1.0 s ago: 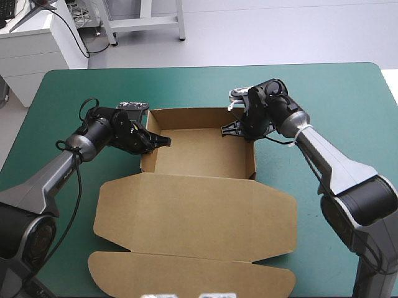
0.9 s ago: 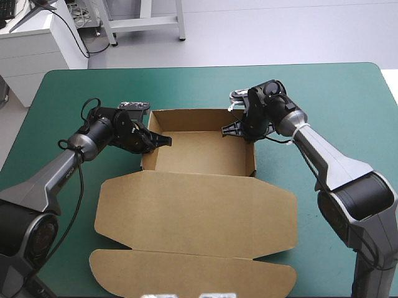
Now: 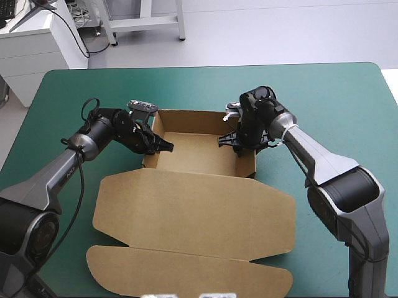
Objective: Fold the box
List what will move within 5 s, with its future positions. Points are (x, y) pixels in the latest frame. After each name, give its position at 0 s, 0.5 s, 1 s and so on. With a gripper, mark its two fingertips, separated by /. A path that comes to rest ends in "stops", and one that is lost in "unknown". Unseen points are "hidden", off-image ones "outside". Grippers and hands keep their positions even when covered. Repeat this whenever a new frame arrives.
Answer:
cardboard box: (195, 212) (204, 213) (203, 212) (203, 212) (203, 212) (203, 212) (205, 213) (224, 213) (290, 192) (334, 183) (338, 184)
left gripper: (153, 155)/(150, 149) (165, 159)/(172, 155) (166, 141)/(173, 136) (141, 98)/(138, 79) (116, 129)/(111, 101) (95, 175)/(90, 139) (89, 224)/(85, 186) (94, 261)/(89, 229) (99, 279)/(93, 251) (103, 284)/(98, 258) (104, 284)/(99, 258)
right gripper: (238, 155)/(243, 151) (241, 149)/(245, 146) (247, 132)/(253, 131) (262, 104)/(269, 102) (257, 118)/(267, 116) (249, 139)/(263, 136) (248, 150)/(264, 146) (265, 144)/(272, 141) (341, 132)/(345, 130) (397, 140)/(397, 139) (397, 144)/(397, 146)

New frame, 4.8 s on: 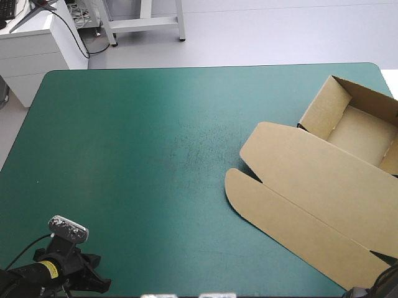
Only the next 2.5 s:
left gripper: (104, 284)/(99, 258) (104, 284)/(99, 258) (106, 277)/(101, 248) (104, 276)/(101, 240) stops
right gripper: (397, 146)/(397, 146) (397, 142)/(397, 146) (393, 133)/(397, 129) (320, 206)/(342, 192) (316, 272)/(330, 247) (320, 284)/(334, 249)

